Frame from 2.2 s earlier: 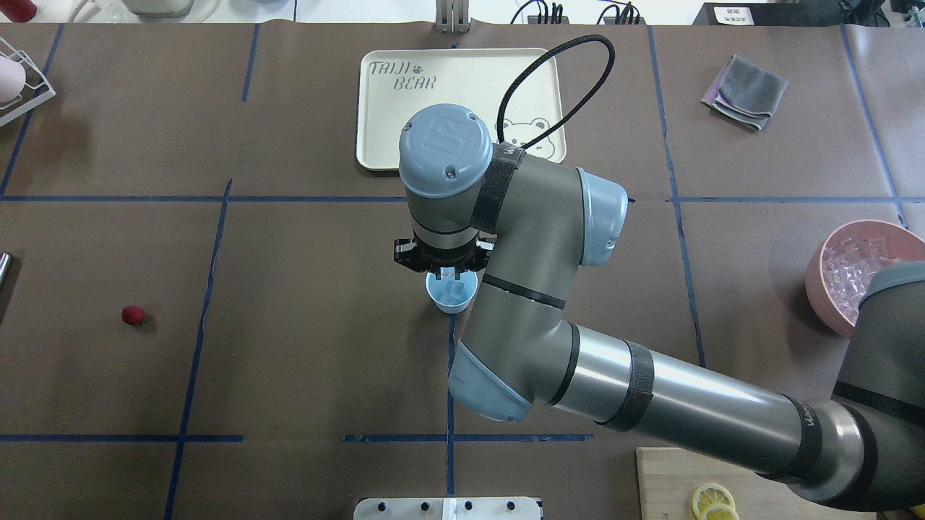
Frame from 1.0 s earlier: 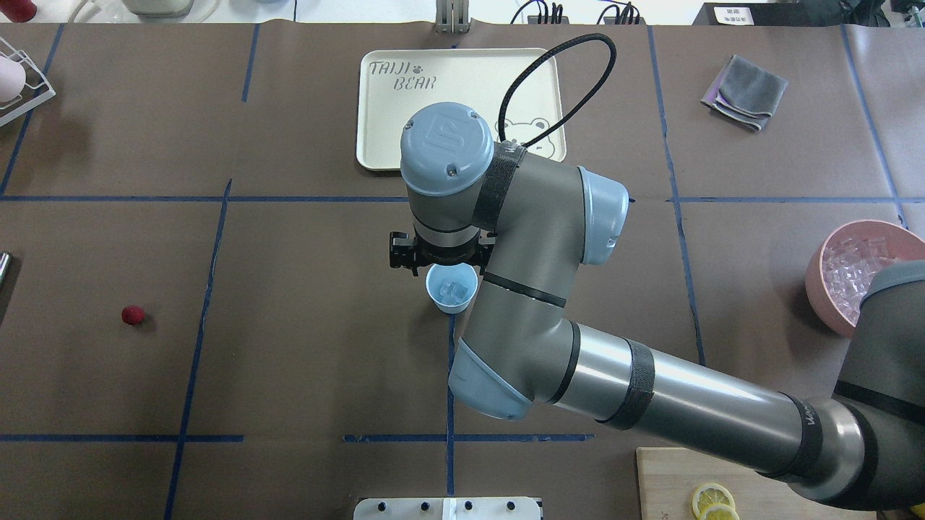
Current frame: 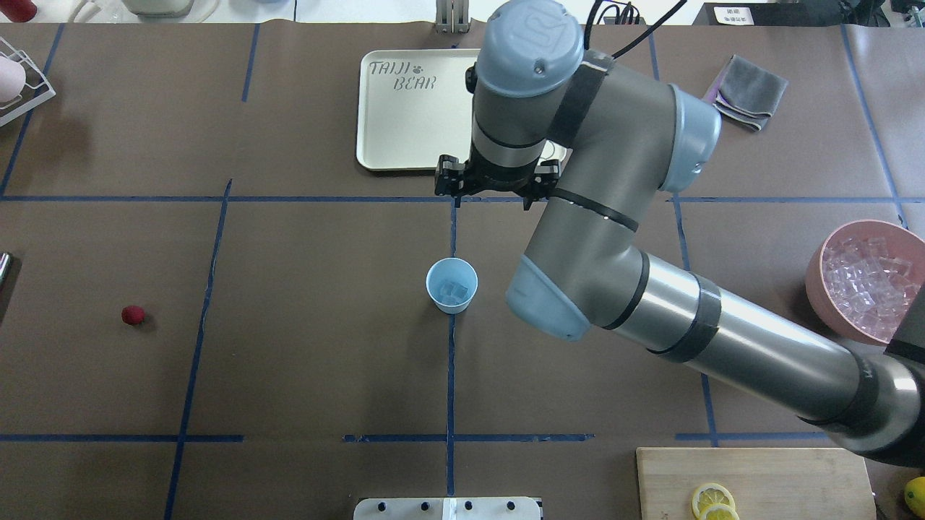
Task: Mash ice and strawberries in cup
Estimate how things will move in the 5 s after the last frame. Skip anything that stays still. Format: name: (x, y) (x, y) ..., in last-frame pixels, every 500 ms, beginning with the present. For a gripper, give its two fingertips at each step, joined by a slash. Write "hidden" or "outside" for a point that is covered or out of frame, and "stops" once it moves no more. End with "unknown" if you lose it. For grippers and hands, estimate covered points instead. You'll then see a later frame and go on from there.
red strawberry: (133, 315) (133, 315) (133, 315) (133, 315) hidden hidden hidden hidden (247, 269) (366, 262) (441, 267)
robot's left gripper: outside (31, 264)/(96, 260) (80, 289)/(138, 285) (95, 307)/(151, 304) (101, 315)/(154, 312) (114, 316)/(147, 314) (121, 315)/(140, 314) (131, 313)/(151, 312) (216, 275)/(238, 273) (355, 264)/(376, 258) (434, 270)/(453, 264)
robot's right gripper: (464, 201)/(526, 203) (607, 160)/(669, 154) (762, 150)/(821, 135) (810, 152)/(869, 136) (811, 151)/(870, 135) (810, 151)/(869, 135) (810, 150)/(869, 134) (816, 152)/(875, 136) (858, 153)/(918, 138) (884, 162)/outside (888, 168)/outside

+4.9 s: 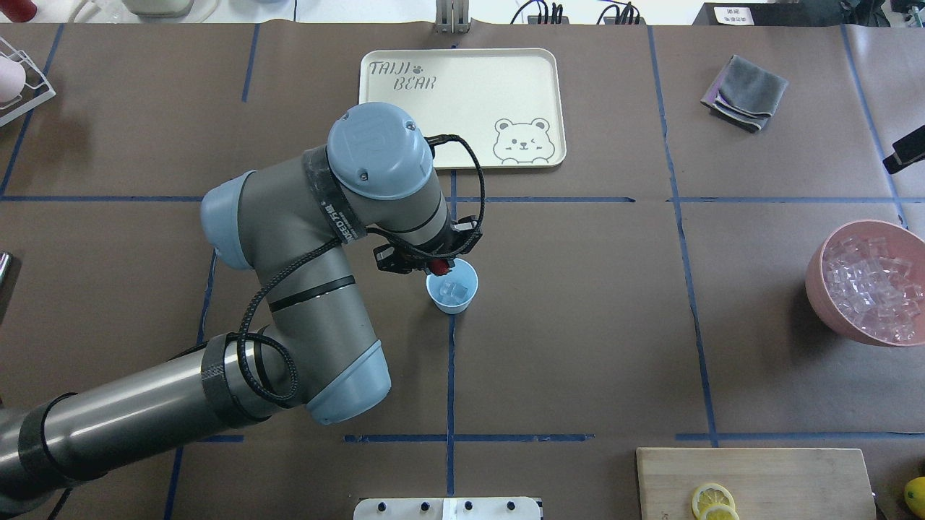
red strawberry: (439, 266) (450, 271) (449, 277) (446, 284) stops
robot's left gripper: (427, 268)/(446, 262) (440, 275)/(460, 269) (440, 275)/(462, 269) (427, 276)/(472, 263) (372, 271)/(432, 261) (264, 247)/(327, 247) (121, 229)/(185, 236) outside/(38, 246) outside outside outside/(0, 274)
robot's right gripper: (888, 167)/outside (889, 167)/outside (889, 167)/outside (889, 168)/outside (908, 176)/outside outside outside outside outside outside outside

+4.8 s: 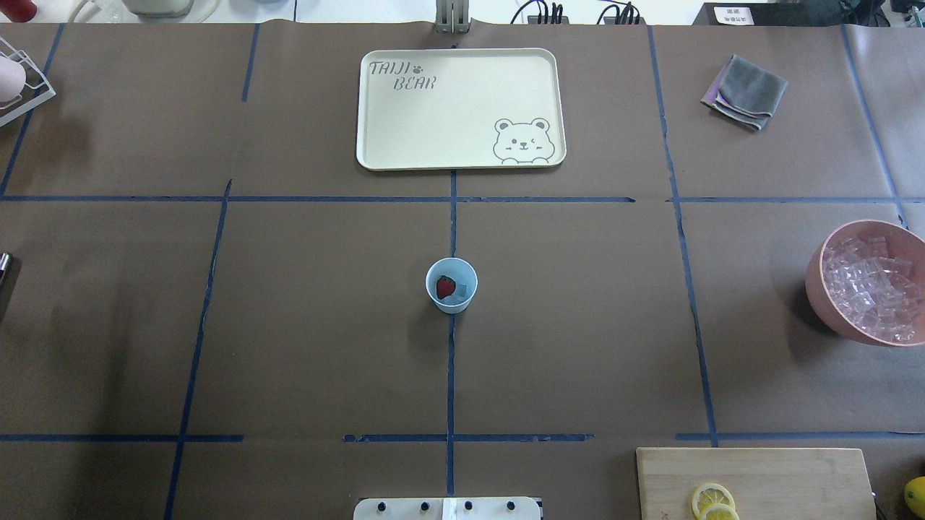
steel muddler with black tip: (1, 274) (1, 274) (1, 274) (1, 274) (1, 274) (2, 273) (7, 273) (35, 259) (118, 181) (256, 161) (329, 135)
robot's left gripper: outside outside/(4, 271) outside/(19, 274) outside/(21, 281) outside/(17, 282) outside/(5, 281) outside/(8, 273) (39, 218)/(55, 220) (126, 131)/(142, 136) (272, 123)/(288, 130) (326, 88)/(342, 93)

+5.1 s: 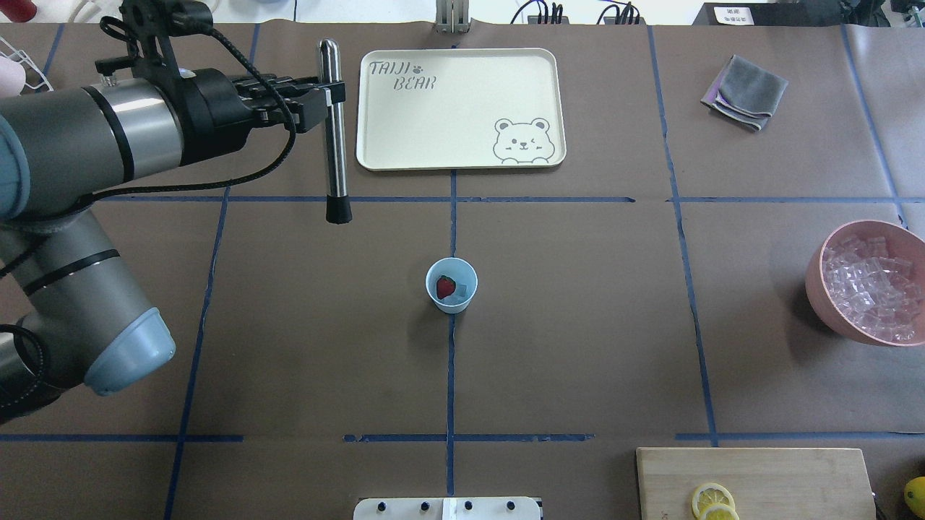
steel muddler with black tip: (334, 131) (366, 139) (388, 165) (395, 172) (403, 189) (432, 221) (448, 235) (448, 240) stops
robot's left gripper: (331, 88)/(347, 93) (353, 91)/(368, 96) (373, 125)/(387, 130) (370, 115)/(387, 124) (395, 156)/(413, 166) (424, 190)/(442, 200) (441, 200)/(459, 209) (440, 208)/(457, 217) (442, 213)/(459, 222) stops

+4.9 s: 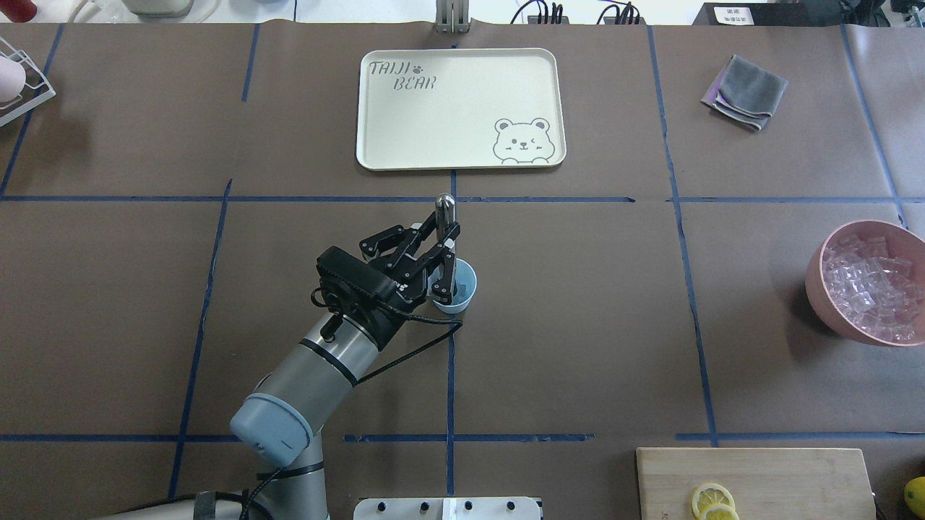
steel muddler with black tip: (448, 248) (448, 233) (440, 189) (373, 149) (306, 109) (237, 136) (165, 183) (72, 247) (25, 269) (4, 266) (3, 250)
robot's left gripper: (441, 217)/(458, 226) (442, 202)/(459, 211) (433, 153)/(451, 163) (390, 88)/(407, 96) (294, 55)/(309, 58) (240, 100)/(254, 98) (149, 143)/(164, 138) (55, 213)/(72, 209) (16, 250)/(33, 251) outside/(8, 272) outside/(1, 258)

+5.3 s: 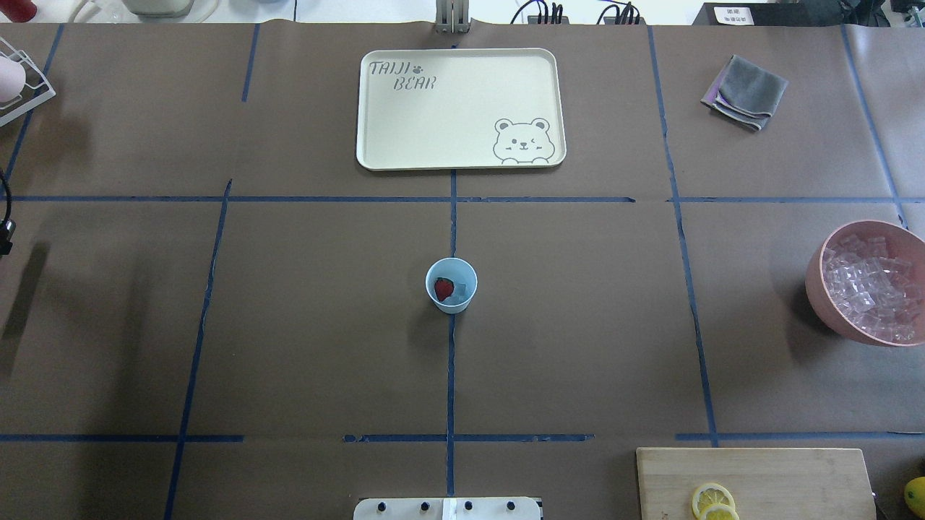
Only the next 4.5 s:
robot's left gripper: outside/(4, 249) outside outside outside/(1, 238) outside/(14, 237) outside outside outside outside outside

